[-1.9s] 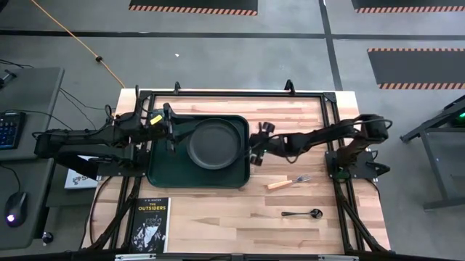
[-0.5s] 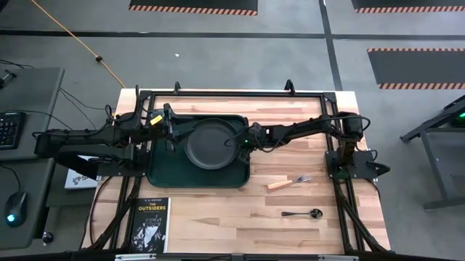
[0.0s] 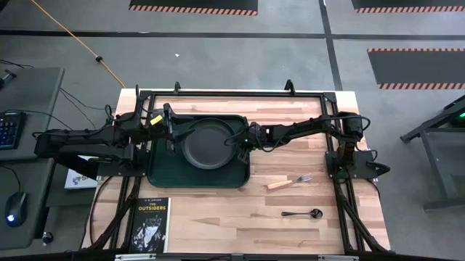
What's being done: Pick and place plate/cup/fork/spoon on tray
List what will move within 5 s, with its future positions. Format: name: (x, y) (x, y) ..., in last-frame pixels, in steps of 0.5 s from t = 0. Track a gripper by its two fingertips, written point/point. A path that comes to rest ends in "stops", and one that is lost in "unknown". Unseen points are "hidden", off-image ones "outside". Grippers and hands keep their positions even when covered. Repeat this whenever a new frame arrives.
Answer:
right gripper: (231, 144)/(233, 147) (231, 144)/(233, 147) (230, 144)/(235, 148) (229, 144)/(236, 148) (230, 142)/(237, 146) (239, 144)/(244, 150) (257, 156)/(261, 165) (274, 169)/(277, 180) (285, 176)/(288, 188) (287, 177)/(289, 188) (288, 182)/(288, 185)

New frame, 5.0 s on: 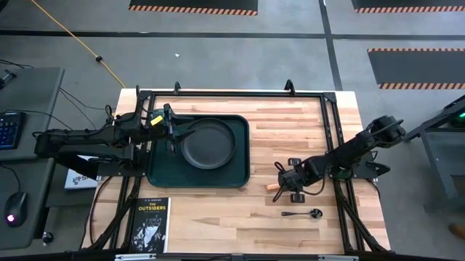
fork with wooden handle: (289, 183) (273, 175) (253, 159) (244, 151) (241, 150) stops
right gripper: (288, 182)/(288, 185) (271, 174)/(273, 176) (251, 158)/(253, 160) (242, 152)/(245, 153) (239, 151)/(242, 152) (237, 152)/(241, 152) (237, 152)/(242, 152) (237, 152)/(242, 152) (236, 150)/(244, 152) (240, 146)/(250, 150) (263, 137)/(269, 146)

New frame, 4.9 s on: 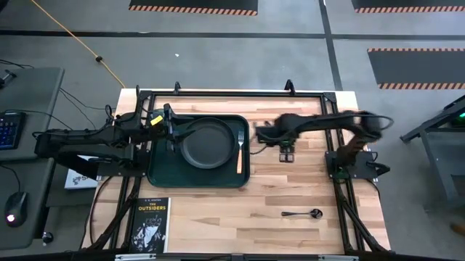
black spoon: (302, 214) (302, 214) (302, 214) (302, 214) (302, 213) (301, 212) (301, 211) (287, 194) (264, 168) (246, 136) (238, 132)
left gripper: (195, 118)/(195, 130) (195, 118)/(195, 130) (195, 118)/(195, 130) (194, 117)/(195, 129) (193, 117)/(195, 129) (193, 117)/(195, 129) (193, 117)/(195, 129) (194, 116)/(195, 129) (195, 116)/(195, 128) (211, 121)/(212, 133) (218, 122)/(219, 133)
right gripper: (260, 133)/(266, 142) (275, 150)/(280, 161) (291, 167)/(294, 180) (294, 192)/(294, 205) (295, 204)/(294, 214) (296, 206)/(295, 213) (296, 208)/(295, 212) (283, 193)/(282, 195) (261, 166)/(260, 168) (246, 134)/(245, 136) (239, 130)/(238, 133)

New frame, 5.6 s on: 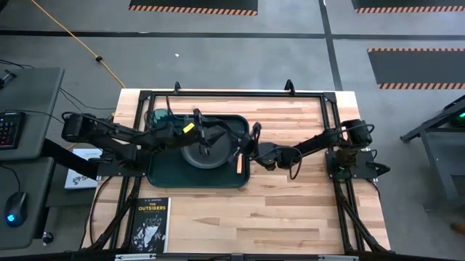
black spoon: (232, 133) (230, 131) (230, 132) (225, 135) (220, 138) (218, 140) (221, 141) (222, 142) (223, 142) (223, 142) (240, 140)
left gripper: (223, 121)/(226, 131) (225, 119)/(227, 127) (225, 123)/(225, 125) (221, 135)/(225, 139) (218, 147)/(224, 154) (220, 153)/(228, 159) (225, 151)/(233, 155) (225, 152)/(233, 155) (226, 152)/(234, 155) (227, 153)/(234, 154) (212, 143)/(220, 149)
right gripper: (232, 133)/(231, 135) (231, 131)/(230, 133) (230, 131)/(230, 133) (228, 131)/(227, 136) (226, 131)/(223, 140) (225, 131)/(221, 142) (224, 135)/(221, 144) (223, 139)/(222, 145) (223, 141)/(222, 145) (222, 143)/(222, 145) (239, 140)/(239, 142)

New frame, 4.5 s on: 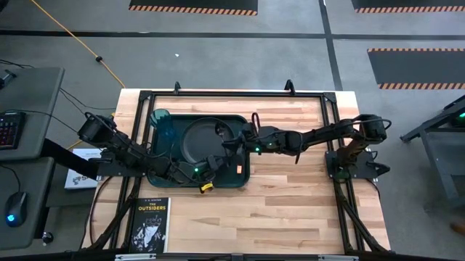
black spoon: (223, 142) (240, 140) (256, 138) (255, 141) (244, 147) (245, 150) (244, 150) (241, 150) (238, 151) stops
left gripper: (227, 153)/(234, 154) (212, 143)/(220, 149) (198, 133)/(206, 144) (193, 131)/(199, 143) (195, 134)/(196, 146) stops
right gripper: (222, 143)/(222, 145) (239, 140)/(239, 142) (256, 137)/(256, 140) (254, 140)/(254, 142) (243, 145)/(243, 147) (243, 147)/(243, 149) (242, 147)/(242, 149) (240, 148)/(241, 150) (238, 149)/(239, 151) stops

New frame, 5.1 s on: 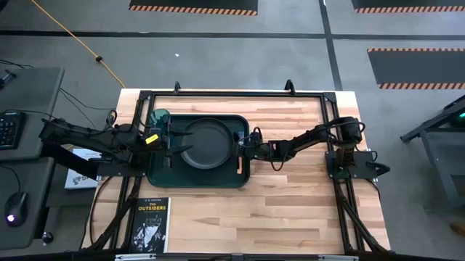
left gripper: (193, 133)/(193, 146) (193, 133)/(193, 146) (193, 133)/(193, 146) (189, 125)/(192, 137) (185, 125)/(188, 133) (186, 136)/(187, 139) (187, 144)/(187, 145) (186, 145)/(186, 146) stops
right gripper: (235, 149)/(239, 152) (234, 147)/(240, 153) (238, 136)/(239, 146) (266, 129)/(264, 136) (282, 129)/(279, 134) (285, 130)/(282, 136) (285, 132)/(282, 138) (287, 138)/(285, 143) (287, 144)/(287, 146) stops

